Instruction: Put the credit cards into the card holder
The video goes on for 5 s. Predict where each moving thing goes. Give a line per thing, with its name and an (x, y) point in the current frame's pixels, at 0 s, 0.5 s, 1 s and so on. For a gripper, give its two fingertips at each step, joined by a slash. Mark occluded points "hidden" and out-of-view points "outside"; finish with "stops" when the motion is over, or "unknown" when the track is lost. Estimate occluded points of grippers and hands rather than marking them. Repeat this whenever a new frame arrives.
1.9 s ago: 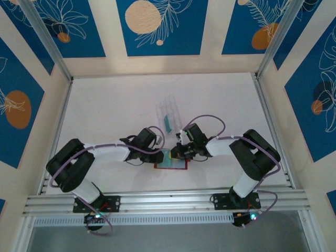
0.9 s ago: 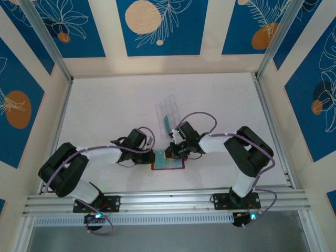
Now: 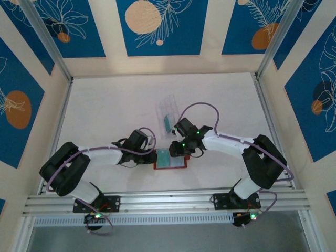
robot's left gripper: (156, 160)/(157, 160) (156, 160)/(157, 160) (156, 160)/(157, 160) (158, 160)/(159, 160) (160, 160)/(161, 160) (160, 160)/(161, 160) (158, 161)/(159, 160) (154, 163)/(156, 162) (154, 163)/(155, 163) (154, 162)/(156, 162) (149, 157)/(152, 157)
robot's right gripper: (172, 154)/(177, 153) (173, 154)/(179, 151) (173, 155)/(178, 153) (176, 154)/(176, 154) (168, 153)/(173, 151) (163, 153)/(171, 151) (158, 150)/(166, 148) (159, 142)/(170, 139) (173, 156)/(177, 155) (163, 158)/(168, 157) (170, 129)/(178, 128)

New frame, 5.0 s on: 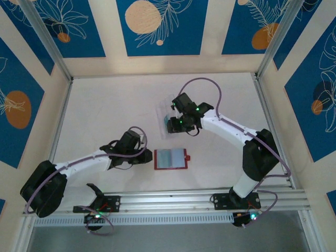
robot's right gripper: (170, 129)/(178, 128) (166, 121)/(173, 120) (167, 121)/(172, 119) (165, 123)/(170, 121) (163, 124)/(168, 123) (163, 124)/(166, 123) (163, 124)/(166, 123) (163, 123)/(165, 123) (162, 121)/(165, 121) (163, 120)/(168, 119) (162, 122)/(168, 120)

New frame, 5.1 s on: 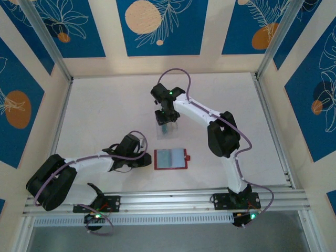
teal credit card: (164, 125) (164, 125) (163, 125) (162, 125) (161, 124) (161, 123) (165, 119) (170, 121) (172, 132) (174, 144) (172, 148)
robot's left gripper: (149, 161)/(151, 161) (148, 161)/(151, 161) (147, 162)/(149, 161) (147, 162)/(149, 162) (147, 162)/(149, 162) (147, 162)/(149, 162) (147, 162)/(149, 162) (150, 158)/(153, 158) (159, 156)/(161, 156) stops
robot's right gripper: (162, 123)/(169, 120) (162, 123)/(168, 121) (159, 125)/(165, 123) (159, 125)/(164, 123) (160, 123)/(162, 122) (161, 122)/(162, 122) (164, 116)/(165, 116) (176, 116)/(176, 116) (183, 141)/(183, 141) (179, 144)/(179, 144) (175, 146)/(176, 146)

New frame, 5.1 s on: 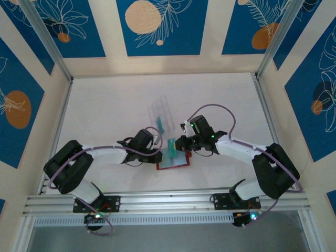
teal credit card: (172, 148) (173, 149) (172, 150) (172, 154) (172, 158) (170, 159) stops
robot's right gripper: (175, 146)/(175, 146) (177, 147)/(177, 147) (176, 148)/(176, 148) (176, 153)/(176, 153) (177, 157)/(177, 157) (174, 157)/(174, 158) (171, 158)/(171, 158) (172, 158)/(176, 158) (177, 151)/(183, 151) (179, 154)/(186, 152) (179, 154)/(181, 153)

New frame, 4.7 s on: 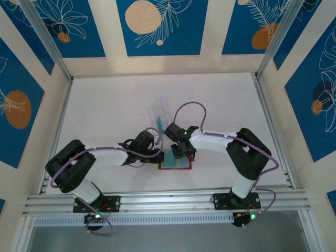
teal credit card: (169, 159) (169, 159) (169, 158) (169, 159) (171, 160) (171, 160) (169, 160) (164, 161) stops
robot's left gripper: (161, 158)/(164, 159) (161, 158)/(164, 158) (163, 159)/(165, 159) (163, 160)/(165, 160) (164, 160)/(166, 160) (164, 160)/(167, 160) (161, 160)/(164, 160) (156, 161)/(159, 159) (147, 159)/(150, 156) (139, 156)/(144, 154) (146, 149)/(150, 147)
robot's right gripper: (178, 154)/(185, 152) (179, 153)/(180, 153) (172, 151)/(174, 151) (170, 154)/(177, 152) (170, 162)/(179, 162) (170, 161)/(178, 162) (164, 158)/(173, 158) (158, 157)/(167, 157) (154, 158)/(163, 159) (154, 154)/(164, 154) (161, 119)/(169, 119)

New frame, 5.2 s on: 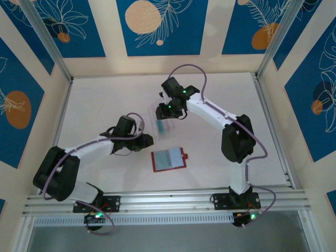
robot's right gripper: (159, 117)/(166, 116) (158, 120)/(165, 119) (157, 124)/(164, 122) (157, 125)/(164, 122) (154, 126)/(161, 124) (153, 126)/(160, 125) (154, 125)/(158, 124) (155, 124)/(156, 124) (158, 123)/(158, 123) (160, 119)/(160, 119) (164, 118)/(165, 118)

